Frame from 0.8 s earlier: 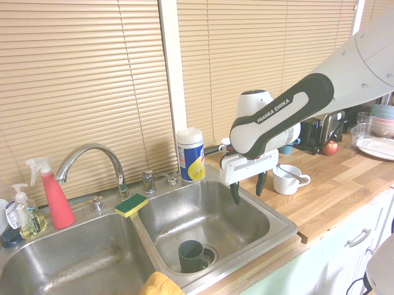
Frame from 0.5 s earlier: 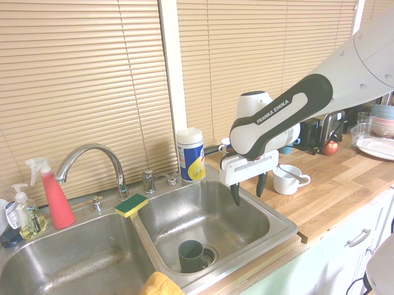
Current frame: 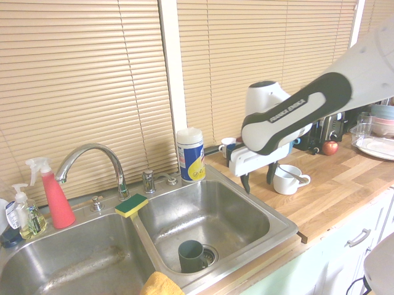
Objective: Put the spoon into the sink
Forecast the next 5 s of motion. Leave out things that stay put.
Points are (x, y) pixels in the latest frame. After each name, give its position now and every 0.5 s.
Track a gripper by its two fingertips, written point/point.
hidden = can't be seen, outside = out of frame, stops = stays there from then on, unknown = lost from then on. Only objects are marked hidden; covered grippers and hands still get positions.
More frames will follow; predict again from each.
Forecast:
metal spoon: (288, 172) (288, 172) (288, 172) (287, 172) (287, 172) (287, 172) (287, 173) (286, 171) (276, 164) (247, 181) (209, 215)
robot gripper: (248, 193)/(269, 184) (265, 183)/(286, 176) (283, 173)/(303, 168) (280, 174)/(298, 169) (278, 174)/(293, 170) (278, 176)/(288, 173) (280, 177)/(285, 176) (279, 174)/(282, 173) (269, 168)/(272, 166) (243, 185)/(246, 183) (208, 219)/(211, 218)

